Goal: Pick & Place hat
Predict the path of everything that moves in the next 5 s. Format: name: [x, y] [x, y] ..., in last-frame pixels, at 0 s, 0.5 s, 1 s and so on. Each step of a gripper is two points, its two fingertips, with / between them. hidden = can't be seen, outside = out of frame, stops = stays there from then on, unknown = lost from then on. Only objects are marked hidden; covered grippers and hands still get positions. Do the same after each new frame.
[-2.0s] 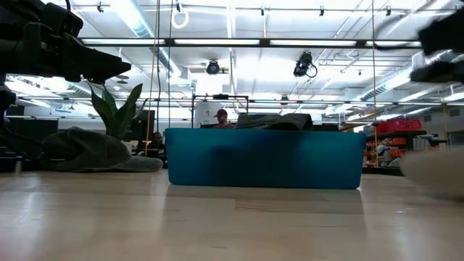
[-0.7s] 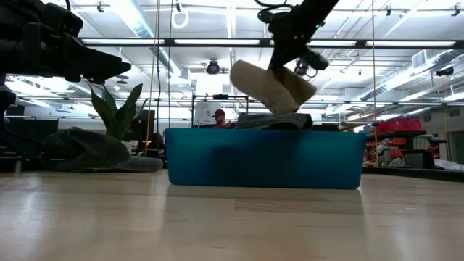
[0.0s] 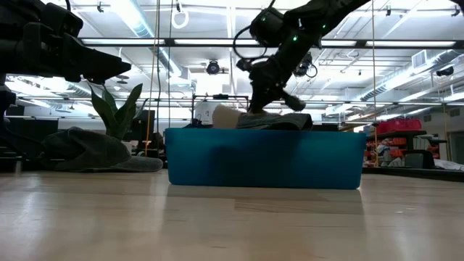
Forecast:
right gripper: [248, 118]/[255, 121] [244, 138]/[252, 140] [239, 133]/[246, 135] [234, 128]/[241, 130] [236, 116]/[241, 117] [246, 88]/[249, 93] [288, 50]/[296, 44] [332, 25]/[343, 31] [361, 11]/[372, 51] [375, 24]/[387, 69] [376, 47]/[389, 81]

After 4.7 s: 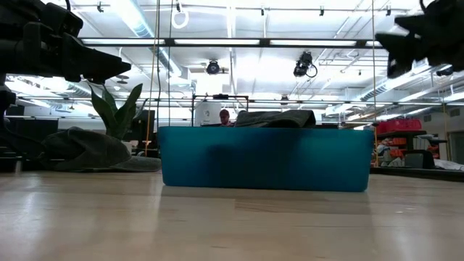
left gripper: [131, 67]/[125, 63] [131, 67]/[125, 63] [131, 67]/[125, 63] [133, 67]/[127, 63] [133, 73]/[130, 70] [106, 46]/[99, 14] outside outside outside outside outside
right gripper: [376, 36]/[389, 76] [376, 54]/[389, 84] [376, 73]/[389, 92] stops

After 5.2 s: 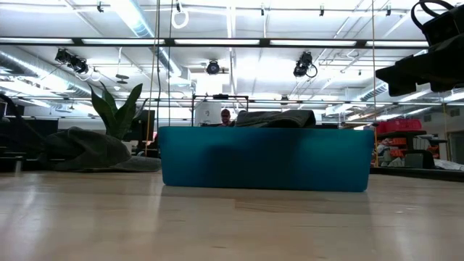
beige rolled sock: hidden hidden hidden hidden hidden [76, 104] [104, 103] [152, 102] [199, 101] [221, 112] [228, 132]
left gripper: outside outside outside outside outside [91, 68]/[105, 69] [118, 72]/[130, 72] [162, 78]/[171, 77] [206, 84]/[213, 82] [231, 94]/[238, 90] [243, 107]/[252, 99]

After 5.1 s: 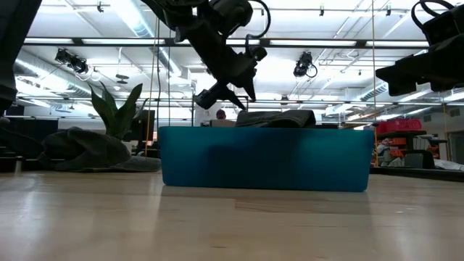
left gripper: [246, 109]/[255, 101] [218, 98]/[221, 92] [220, 108]/[224, 103] [210, 125]/[215, 122] [194, 139]/[200, 136] [167, 129]/[172, 126] [140, 120]/[144, 116] [123, 117]/[127, 112] [112, 117]/[117, 113] [103, 121]/[108, 117] [101, 136]/[107, 130]

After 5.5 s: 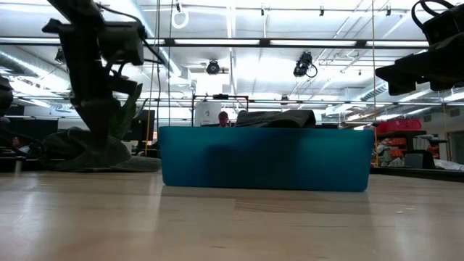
dark gray baseball cap: [96, 152] [96, 152] [104, 144] [138, 119] [196, 78] [242, 67] [255, 101] [266, 119] [270, 123] [270, 120] [271, 115]
left gripper: [99, 151]/[106, 144] [101, 155]/[107, 149] [111, 134]/[116, 131] [136, 89]/[142, 86] [178, 38]/[184, 36] [215, 27]/[221, 25] [225, 81]/[232, 78] [237, 115]/[244, 111] [236, 123]/[244, 119] [239, 112]/[247, 107] [266, 91]/[272, 86]

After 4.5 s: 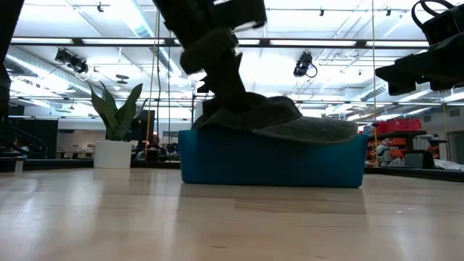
dark gray baseball cap: [270, 120] [271, 115] [271, 115] [270, 120] [268, 125] [267, 130] [275, 136] [265, 127] stops
left gripper: [239, 112]/[247, 107] [266, 91]/[272, 86] [265, 95]/[272, 91] [263, 113]/[270, 109] [260, 134]/[269, 131] [258, 156]/[267, 153] [257, 155]/[266, 152] [250, 130]/[257, 125] [255, 104]/[262, 100] [227, 83]/[233, 79] [255, 48]/[261, 44]

